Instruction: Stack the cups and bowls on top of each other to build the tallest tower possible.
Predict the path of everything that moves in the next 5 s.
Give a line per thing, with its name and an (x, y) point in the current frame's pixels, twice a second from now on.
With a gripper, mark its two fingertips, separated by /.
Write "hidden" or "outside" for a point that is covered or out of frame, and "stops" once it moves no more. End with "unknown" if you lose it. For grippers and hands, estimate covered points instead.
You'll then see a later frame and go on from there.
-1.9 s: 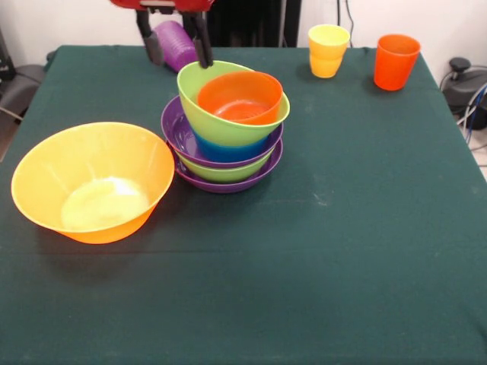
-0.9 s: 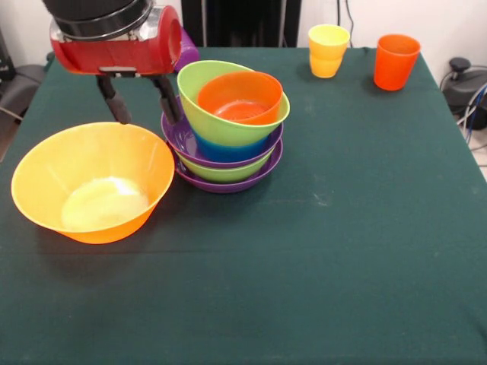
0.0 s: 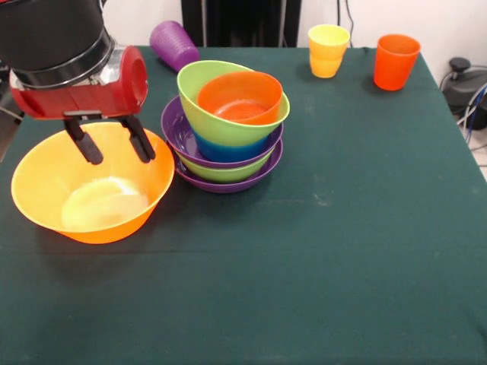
gripper: (144, 159)/(107, 161) (157, 181)/(119, 182) (175, 197)/(136, 198) (156, 193)/(118, 191) (118, 175)/(80, 171) (110, 175)/(73, 171) (112, 176)/(76, 172) (118, 173)/(81, 169) (145, 157)/(109, 154) (156, 173)/(121, 170) (169, 188)/(137, 185)

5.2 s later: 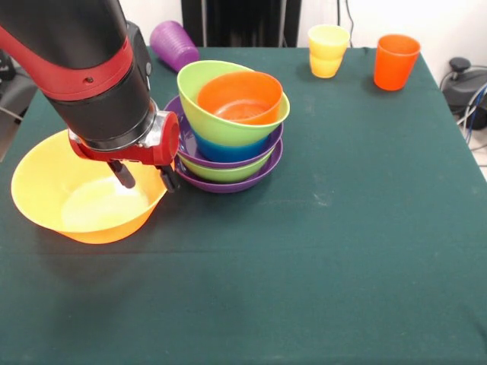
gripper: (170, 189)/(138, 186) (169, 193)/(137, 190) (166, 197)/(134, 194) (155, 198)/(124, 194) (151, 196)/(119, 191) (153, 201)/(121, 196) (157, 204)/(126, 200) (164, 207)/(134, 203) (166, 212)/(136, 208) (161, 213)/(132, 209) (150, 210)/(122, 205)

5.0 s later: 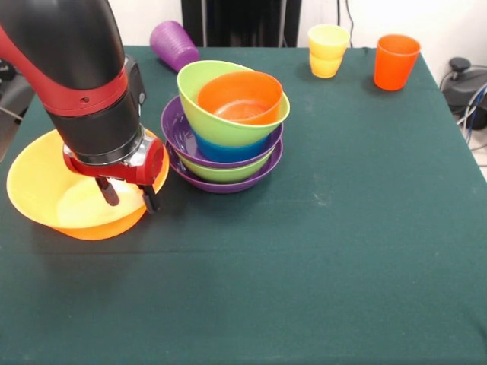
large yellow-orange bowl: (88, 179) (88, 178) (88, 178) (88, 178) (80, 177) (75, 176) (70, 175) (65, 174) (58, 179) (54, 180) (58, 156)
gripper: (150, 210)/(122, 205) (154, 210)/(126, 205) (159, 210)/(131, 205) (165, 212)/(137, 207) (151, 210)/(138, 207) (139, 206)/(133, 205) (129, 202)/(125, 202) (119, 200)/(117, 200) (113, 194)/(113, 194) (126, 171)/(126, 171) (125, 151)/(125, 151)

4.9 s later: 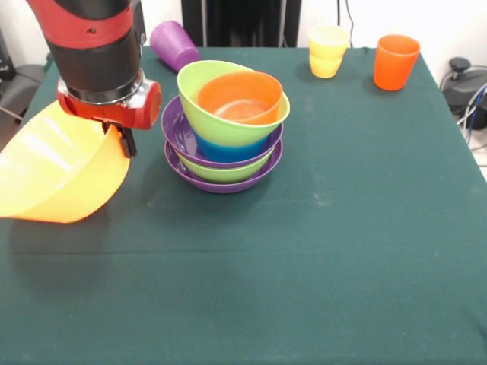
large yellow-orange bowl: (59, 160) (54, 141) (40, 132) (32, 109) (33, 84) (33, 62) (52, 46) (80, 28) (100, 14) (141, 7) (161, 3)
gripper: (128, 157)/(128, 157) (118, 144)/(118, 144) (108, 134)/(108, 134) (102, 109)/(102, 109) (103, 84)/(103, 84) (106, 60)/(106, 60) (130, 35)/(130, 35) (163, 11)/(163, 11) outside outside outside

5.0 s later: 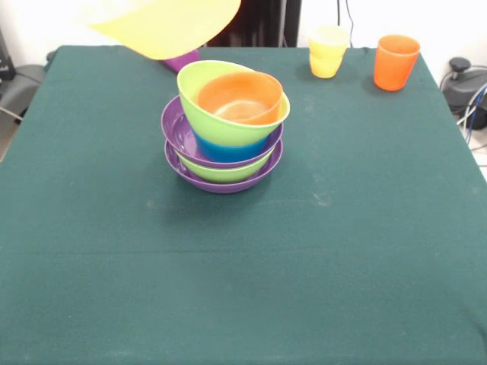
large yellow-orange bowl: (161, 3) (170, 1) (180, 1) (190, 4) (201, 9) (206, 10) (208, 12) (213, 12) (221, 14) (226, 22) (224, 32)
gripper: outside outside outside (268, 2)/(268, 2) (277, 12)/(277, 12) (281, 12)/(281, 12) (283, 13)/(283, 13) (288, 13)/(288, 13) (297, 13)/(297, 13) (301, 23)/(301, 23) (301, 33)/(301, 33)

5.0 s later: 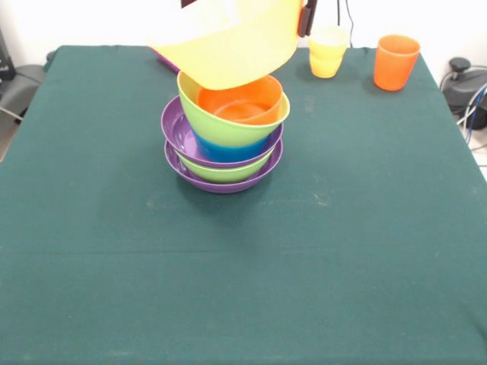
large yellow-orange bowl: (224, 32) (224, 36) (224, 42) (224, 54) (228, 62) (229, 66) (232, 67) stops
gripper: (301, 33)/(301, 33) (301, 38)/(301, 38) (300, 46)/(300, 46) (298, 60)/(298, 60) (296, 73)/(296, 73) (296, 77)/(296, 77) (300, 77)/(300, 77) (304, 75)/(304, 75) (302, 75)/(287, 70) (305, 76)/(274, 66) (305, 75)/(274, 65)

